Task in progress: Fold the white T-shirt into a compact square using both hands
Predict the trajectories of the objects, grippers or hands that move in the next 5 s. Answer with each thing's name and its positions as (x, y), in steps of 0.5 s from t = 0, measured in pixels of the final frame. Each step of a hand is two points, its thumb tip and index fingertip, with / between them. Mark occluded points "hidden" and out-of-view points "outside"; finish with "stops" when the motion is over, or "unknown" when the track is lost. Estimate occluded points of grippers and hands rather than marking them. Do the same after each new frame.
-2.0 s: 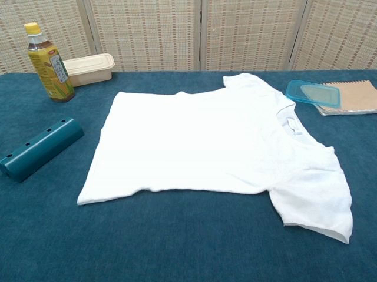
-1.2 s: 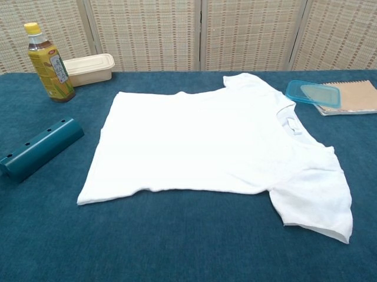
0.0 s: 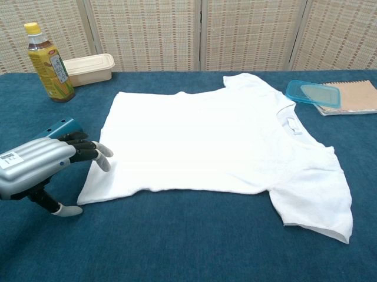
white T-shirt: (216, 148) (216, 148) (218, 148) (219, 147) (219, 147) (219, 147) (219, 147) (218, 147) (218, 145) (217, 149) (213, 161)
left robot hand: (81, 210)/(108, 170) (87, 207)/(107, 170) (93, 176)/(103, 168) (97, 166)/(105, 166) (98, 164)/(107, 165) (94, 164)/(103, 165) (92, 164)/(101, 165) (88, 161)/(98, 161) (80, 153)/(91, 152) (32, 148)/(45, 149) (0, 164)/(1, 167)
right robot hand: outside outside outside outside outside (372, 198)/(345, 166) (350, 201)/(325, 175) (339, 194)/(326, 181) (337, 181)/(328, 173) (370, 160)/(362, 152) outside

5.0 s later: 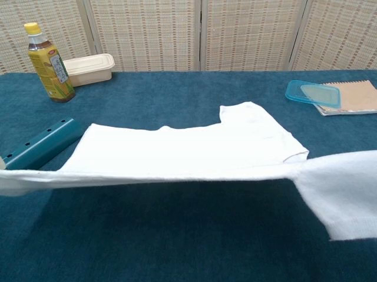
white T-shirt: (213, 161) (208, 177) (206, 183) (203, 188) (206, 185) (202, 183) (199, 182) (197, 181) (192, 179) stops
left robot hand: (0, 164)/(1, 167) outside outside (9, 162)/(22, 166) (63, 146)/(72, 149) (73, 141)/(81, 141) (74, 141)/(85, 132) (63, 137)/(86, 103) (31, 130)/(52, 85) (20, 128)/(41, 81) (14, 123)/(33, 74)
right robot hand: outside outside outside outside (358, 148)/(350, 141) (326, 144)/(320, 137) (313, 140)/(307, 133) (304, 136)/(298, 129) (292, 132)/(282, 123) (288, 145)/(266, 122) (289, 156)/(259, 112)

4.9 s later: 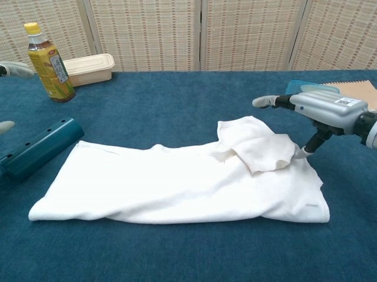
left robot hand: (14, 123)/(34, 74) (12, 123)/(31, 74) (5, 119)/(22, 69) (0, 118)/(14, 67) (0, 112)/(4, 57) (0, 119)/(5, 70) (0, 121)/(8, 72) (0, 124)/(7, 75) (0, 128)/(9, 80) stops
right robot hand: (290, 156)/(254, 104) (285, 159)/(279, 144) (279, 132)/(284, 127) (267, 116)/(274, 112) (257, 120)/(246, 66) (294, 107)/(272, 61) (339, 174)/(310, 140) (353, 214)/(332, 191) (356, 220)/(343, 204) (350, 224)/(339, 211) (334, 220)/(324, 208)

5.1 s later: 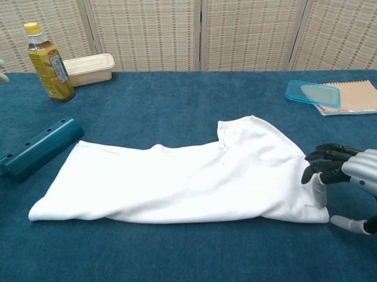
white T-shirt: (191, 179) (191, 179) (191, 179) (192, 179) (195, 179) (200, 179) stops
left robot hand: (0, 129)/(8, 81) (0, 130)/(5, 83) (0, 130)/(3, 82) (0, 128)/(3, 79) (0, 128)/(6, 79) (0, 129)/(9, 82) (0, 130)/(15, 82) (10, 135)/(33, 92) (35, 151)/(73, 121) (49, 165)/(91, 134) (58, 174)/(100, 145)
right robot hand: (331, 219)/(321, 207) (321, 224)/(313, 214) (315, 219)/(311, 211) (320, 214)/(318, 209) (344, 212)/(340, 206) (360, 211)/(356, 205) (368, 203)/(342, 174) (376, 191)/(319, 127) outside outside outside

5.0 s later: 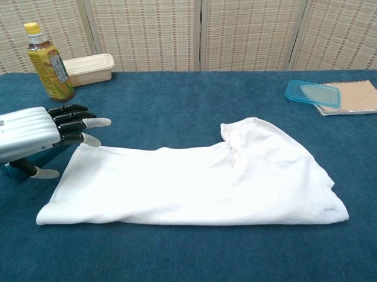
white T-shirt: (201, 182) (201, 182) (201, 182) (202, 181) (206, 179) (221, 174) (240, 168) (252, 173) (257, 176) (262, 178) (266, 179)
left robot hand: (58, 174)/(100, 145) (65, 178)/(108, 150) (67, 181)/(102, 162) (79, 177)/(96, 167) (99, 168)/(114, 162) (140, 138)/(158, 131) (195, 108)/(210, 96) (254, 126)/(267, 115) (269, 141)/(279, 131) (288, 146)/(297, 135) (311, 150)/(320, 140)

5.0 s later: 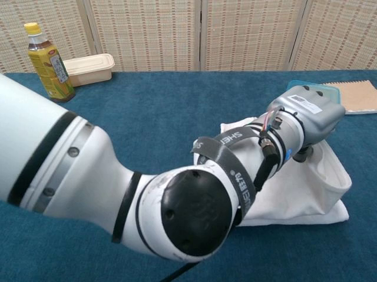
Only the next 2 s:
left robot hand: (311, 150)/(320, 140) (305, 165)/(325, 130) (241, 135)/(269, 75) (117, 114)/(133, 53) (25, 119)/(36, 51)

